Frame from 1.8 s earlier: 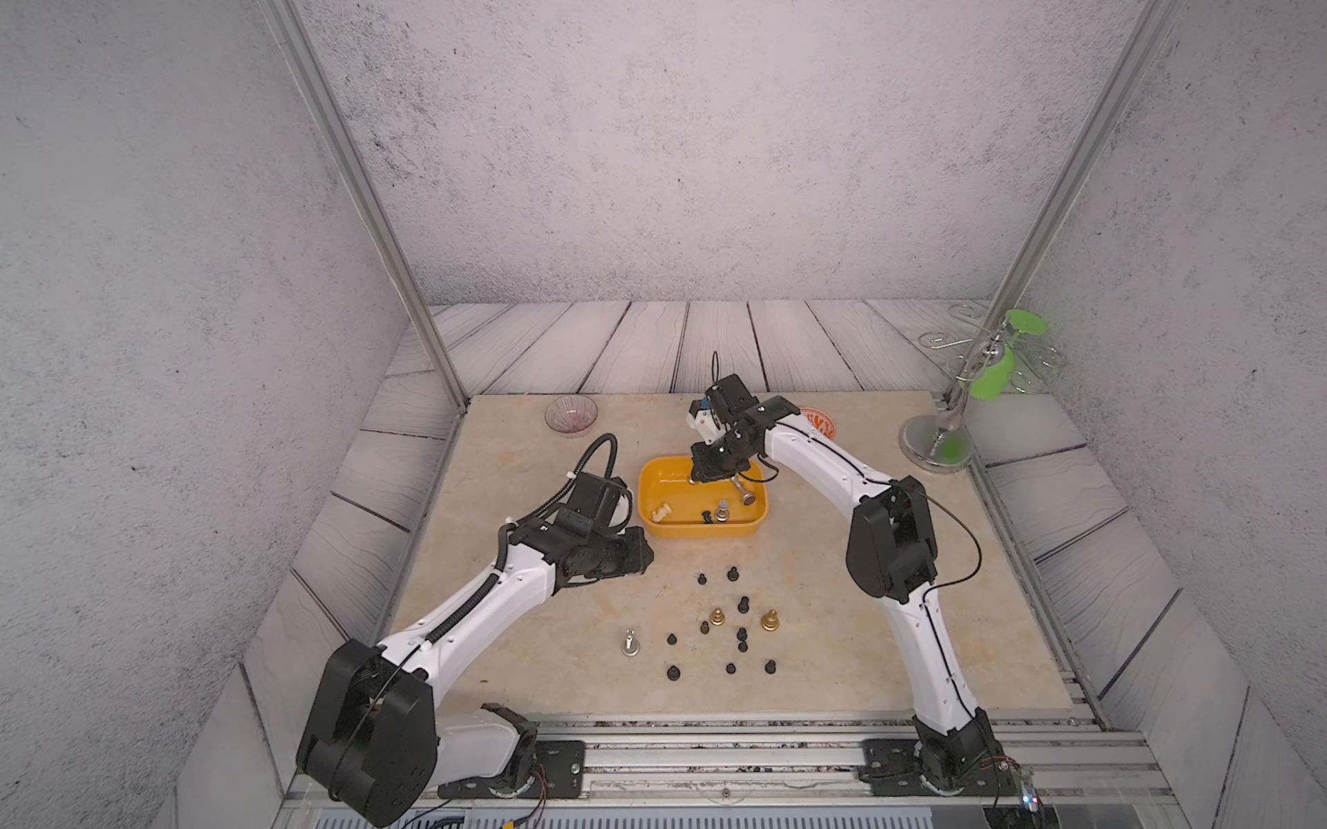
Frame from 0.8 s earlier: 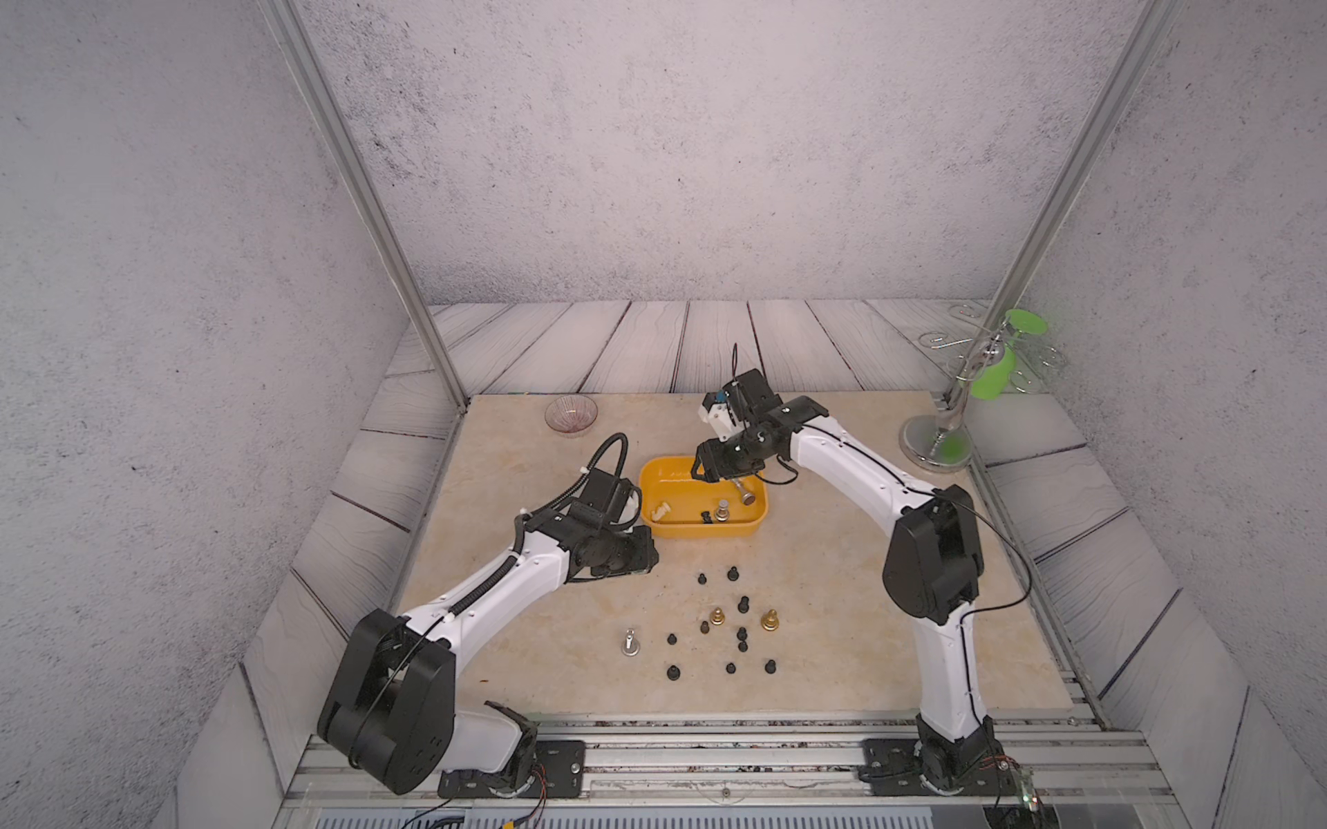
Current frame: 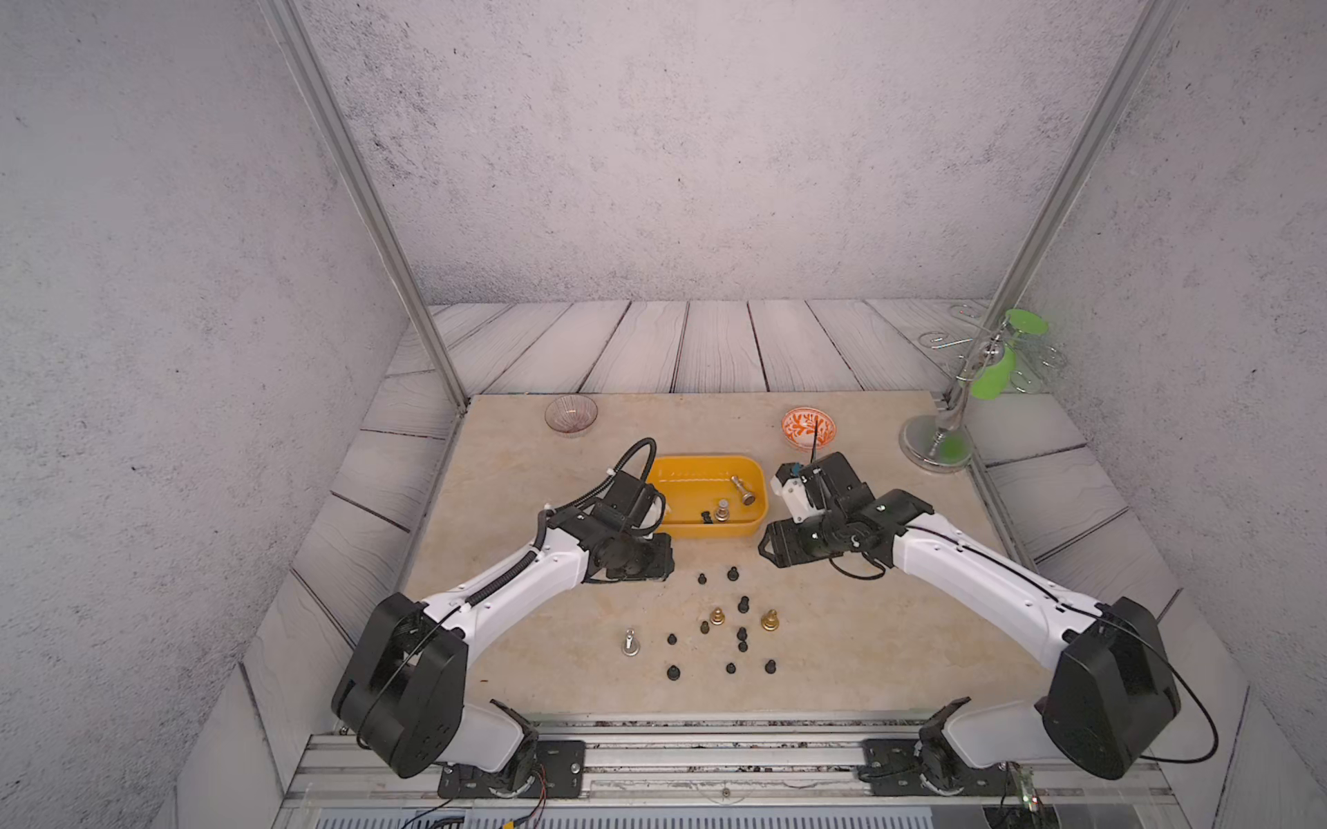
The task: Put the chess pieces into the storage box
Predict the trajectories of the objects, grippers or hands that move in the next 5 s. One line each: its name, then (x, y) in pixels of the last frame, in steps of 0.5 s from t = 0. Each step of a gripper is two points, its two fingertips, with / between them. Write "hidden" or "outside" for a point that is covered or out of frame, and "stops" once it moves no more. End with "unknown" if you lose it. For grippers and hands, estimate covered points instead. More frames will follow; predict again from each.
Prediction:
small black chess pawn: (701, 578) (701, 578) (701, 578) hidden hidden hidden hidden hidden hidden hidden (690, 481)
robot's left gripper: (660, 568)/(673, 567) (669, 582)/(682, 584) (691, 594)/(704, 597) (693, 584)/(706, 587) (697, 571)/(709, 574) (699, 572)/(707, 574) (701, 573)/(706, 574) (706, 529)/(711, 531) (678, 470)/(683, 471) stops
robot's right gripper: (760, 550)/(787, 545) (784, 578)/(813, 575) (791, 587)/(821, 585) (791, 586)/(822, 584) (791, 586)/(822, 584) (792, 587)/(822, 585) (792, 588)/(823, 586) (793, 589)/(824, 588) (795, 588)/(826, 588) (802, 590)/(834, 589) (805, 592)/(837, 591)

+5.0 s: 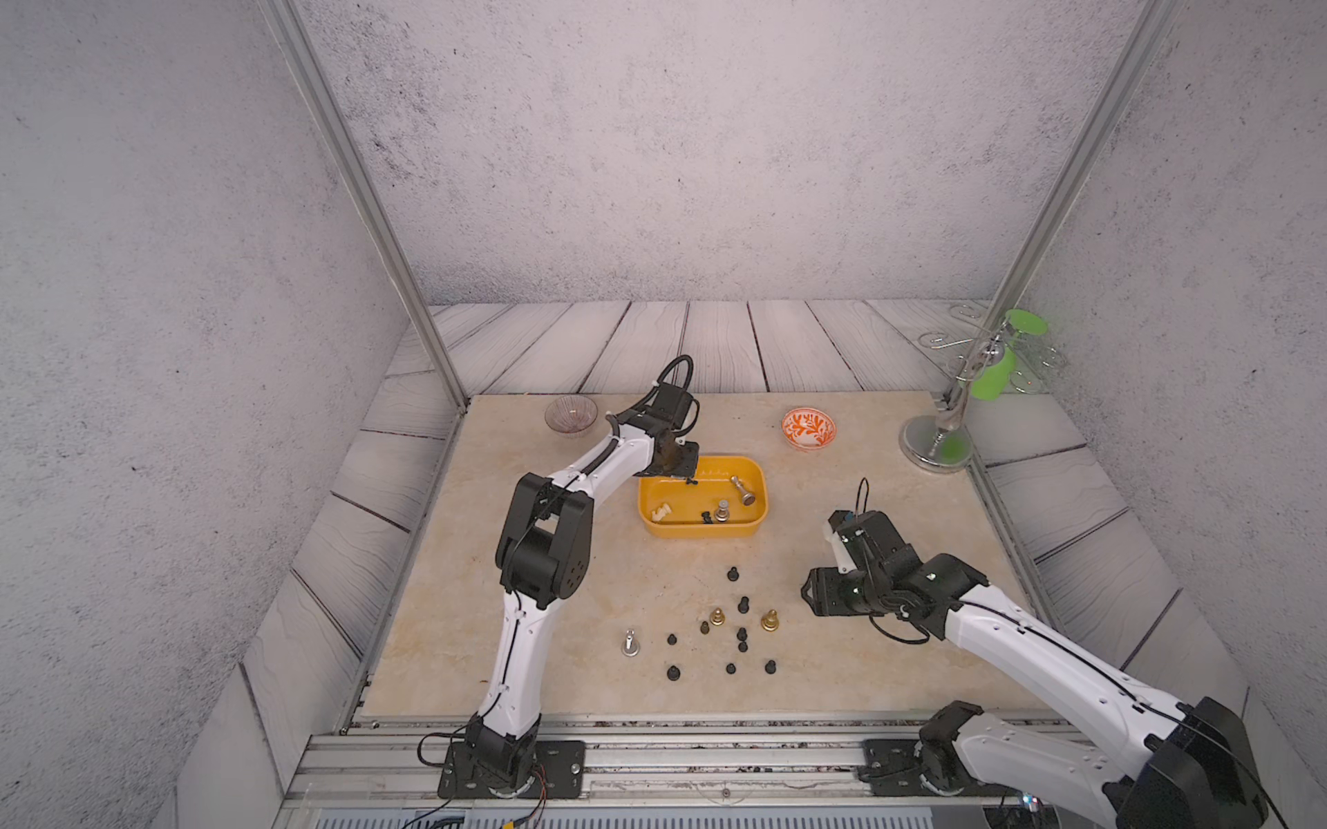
tall gold chess piece: (769, 620) (769, 620) (769, 620) (769, 620) (769, 620) (769, 620) (769, 620) (769, 620) (749, 558) (729, 495) (712, 475)
robot's left gripper: (676, 467)/(685, 468) (670, 468)/(679, 469) (653, 498)/(663, 498) (632, 538)/(643, 537) (630, 546)/(641, 546) (629, 549)/(640, 548) (628, 550)/(639, 549) (627, 551)/(638, 550) (625, 550)/(636, 548) (623, 553)/(635, 552) (625, 562)/(637, 560)
robot's right gripper: (805, 592)/(837, 591) (805, 593)/(837, 592) (800, 591)/(829, 589) (780, 592)/(806, 590) (764, 604)/(788, 599) (764, 613)/(781, 608) (769, 615)/(779, 612) (771, 615)/(778, 613) (760, 553)/(766, 551) (734, 476)/(740, 474) (714, 472)/(719, 471)

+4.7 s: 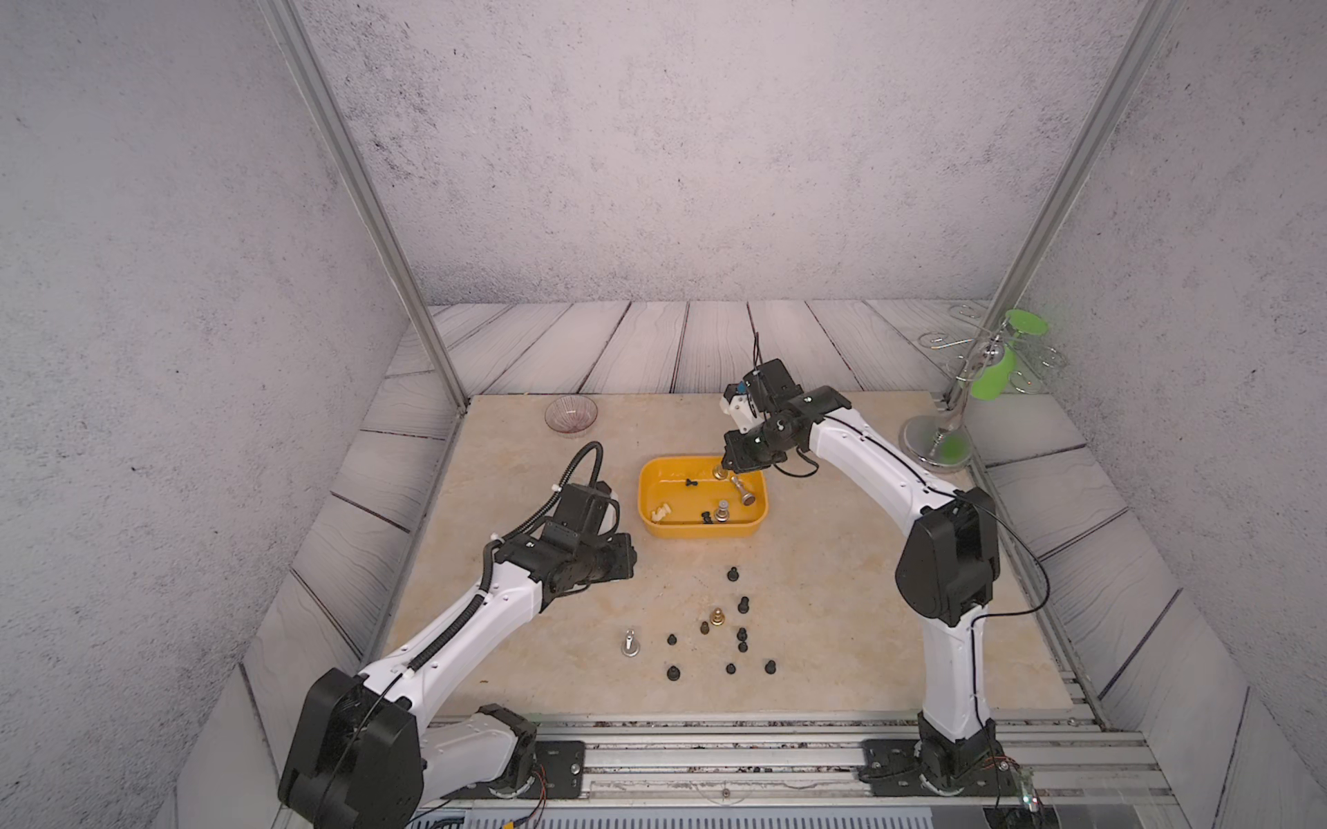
tall gold chess piece: (721, 470) (711, 480) (700, 486) stops
robot's left gripper: (624, 558)/(635, 557) (626, 566)/(637, 565) (627, 568)/(638, 566) (621, 571)/(633, 570) (617, 578)/(630, 579) (621, 610)/(636, 612) (623, 632)/(637, 634) (625, 642)/(639, 645) (630, 643)/(638, 645) (645, 597)/(653, 599) (654, 499)/(662, 501)
robot's right gripper: (722, 465)/(728, 464) (713, 478)/(718, 477) (709, 475)/(722, 474) (724, 489)/(739, 487) (746, 503)/(762, 500) (763, 539)/(780, 534) (765, 536)/(783, 532) (767, 542)/(785, 537) (772, 546)/(790, 540) (778, 555)/(797, 551) (793, 572)/(813, 569)

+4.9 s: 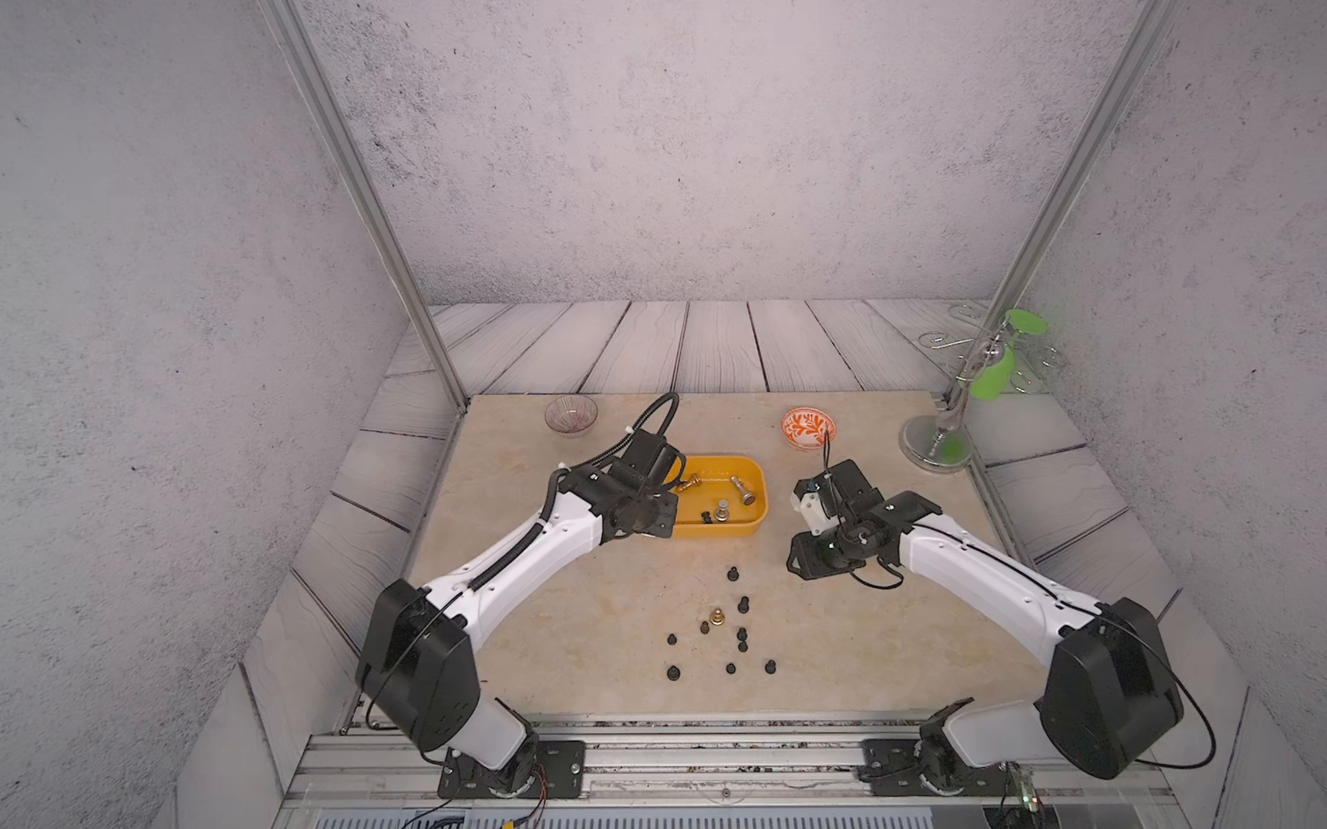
robot's left gripper: (651, 513)/(658, 515) (659, 480)/(666, 481) (657, 475)/(667, 477) (653, 473)/(664, 474) (627, 486)/(640, 486) (622, 517)/(635, 517) (628, 536)/(641, 536) (628, 549)/(640, 549) stops
robot's right gripper: (789, 567)/(809, 563) (803, 578)/(824, 576) (808, 578)/(829, 576) (809, 578)/(830, 577) (804, 572)/(826, 570) (797, 568)/(817, 566) (787, 565)/(807, 562) (759, 556)/(778, 552) (726, 559)/(744, 552) (722, 566)/(738, 559) (722, 569)/(734, 564)

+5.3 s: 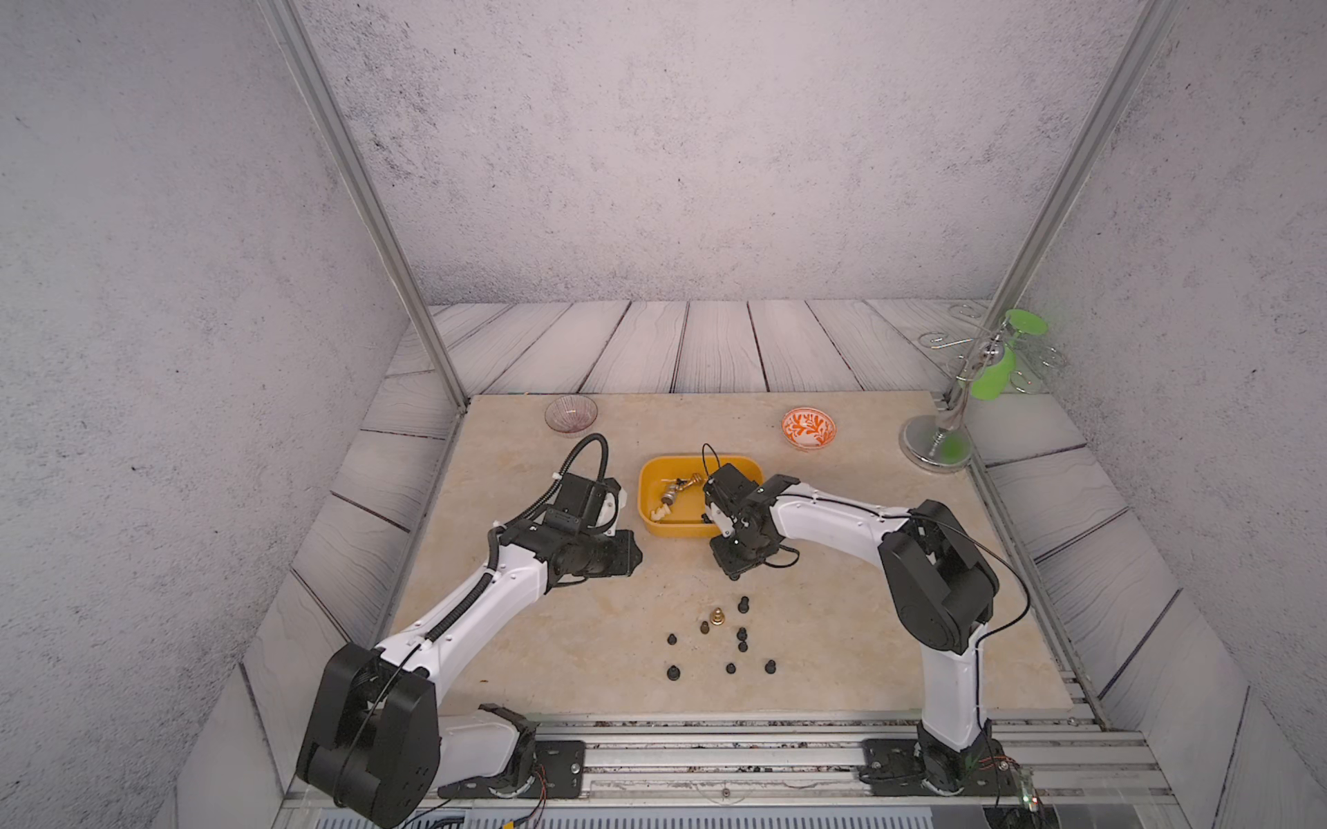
black chess piece: (732, 574) (728, 562) (727, 522) (729, 473) (724, 479) stops
robot's left gripper: (629, 558)/(640, 557) (628, 559)/(640, 558) (626, 560)/(638, 559) (626, 563)/(638, 562) (625, 565)/(637, 564) (624, 567)/(636, 567) (624, 568)/(636, 567) (624, 568)/(636, 567) (624, 573)/(636, 572) (654, 572)/(666, 574) (689, 587)/(701, 591)
robot's right gripper: (727, 569)/(734, 566) (730, 569)/(735, 567) (719, 523)/(723, 521) (721, 466)/(726, 464) (718, 472)/(722, 471) (709, 466)/(714, 465) (708, 464)/(719, 463) (708, 468)/(719, 467) (723, 482)/(733, 480) (766, 514)/(778, 513) (807, 537)/(820, 537)

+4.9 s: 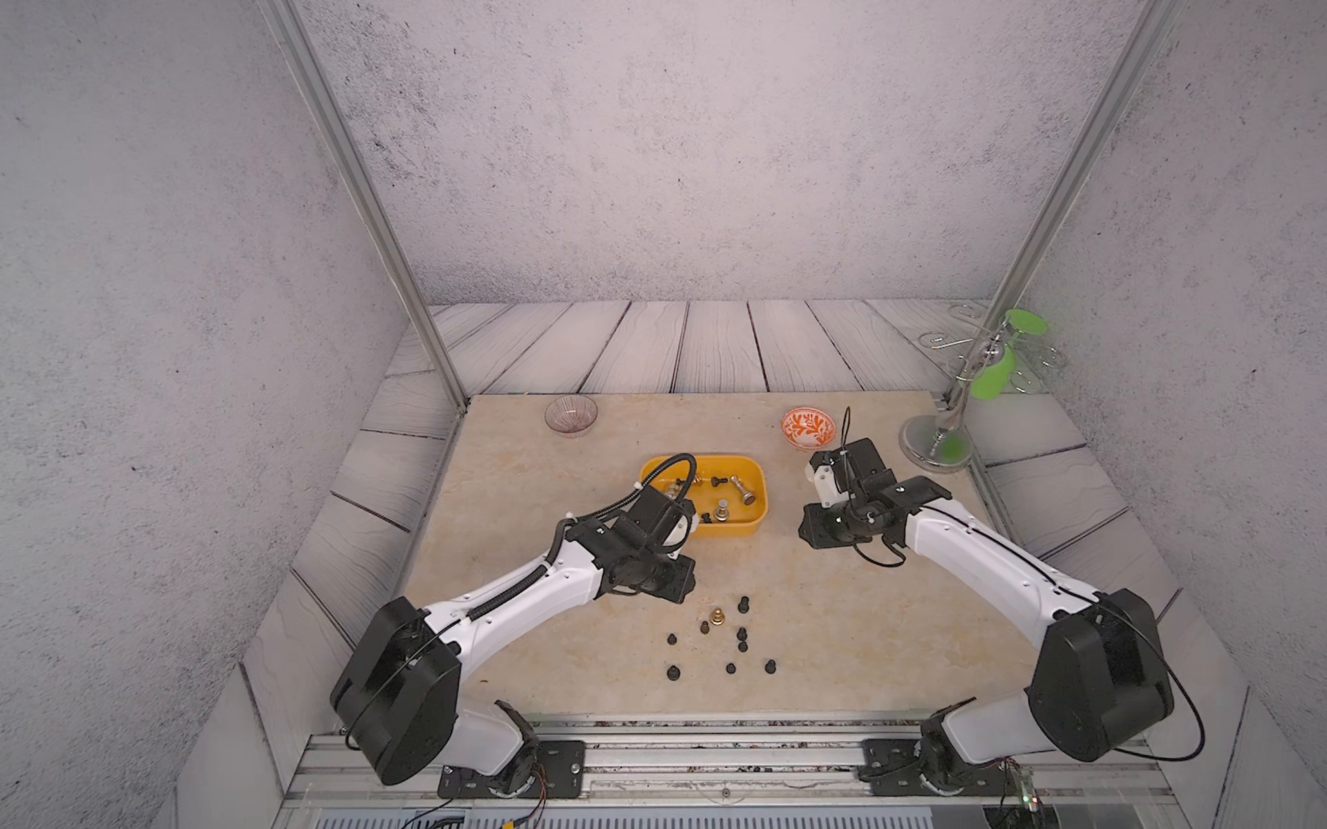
gold chess piece: (717, 616) (717, 616) (717, 616) hidden hidden hidden hidden hidden hidden hidden (695, 514)
robot's left gripper: (681, 582)/(693, 586) (708, 595)/(720, 600) (715, 601)/(727, 607) (714, 603)/(726, 610) (714, 607)/(724, 613) (714, 610)/(724, 616) (716, 611)/(722, 614) (709, 553)/(716, 556) (678, 486)/(685, 488) (694, 478)/(700, 480) (700, 484)/(710, 486)
robot's right gripper: (800, 533)/(813, 532) (813, 538)/(826, 538) (814, 542)/(828, 542) (814, 543)/(828, 543) (814, 547)/(828, 548) (814, 548)/(828, 548) (814, 551)/(828, 551) (817, 550)/(831, 551) (821, 551)/(835, 552) (825, 558)/(840, 559) (829, 560)/(843, 560)

